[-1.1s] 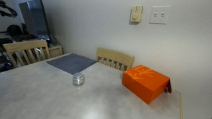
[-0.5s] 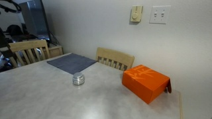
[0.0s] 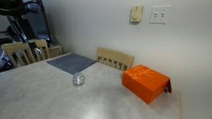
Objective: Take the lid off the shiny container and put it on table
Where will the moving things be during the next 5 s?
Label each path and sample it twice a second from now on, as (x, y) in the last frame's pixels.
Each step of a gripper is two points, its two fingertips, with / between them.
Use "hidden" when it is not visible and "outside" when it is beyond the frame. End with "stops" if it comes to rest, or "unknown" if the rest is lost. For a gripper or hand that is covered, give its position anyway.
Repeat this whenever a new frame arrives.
gripper: (34, 47)/(26, 42) (62, 53)/(53, 49) (76, 58)/(68, 54) (83, 69)/(75, 64) (83, 74)/(75, 70) (83, 75)/(75, 71) (83, 76)/(75, 72) (80, 75)/(72, 70) (81, 76)/(74, 73) (80, 78)/(73, 74) (82, 77)/(74, 73)

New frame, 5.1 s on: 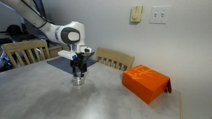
round silver lid: (78, 75) (77, 75) (76, 74) (75, 72) (80, 79) (83, 83) (87, 85) (89, 86) (91, 87) stops
gripper: (82, 77)/(74, 73) (81, 77)/(76, 75) (80, 75)/(74, 73) (80, 71)/(74, 69) (86, 82)/(81, 77) (88, 84)/(83, 80) (91, 87)/(87, 82) (94, 89)/(89, 84) (94, 89)/(90, 84) (95, 89)/(89, 82) (84, 79)/(79, 75)

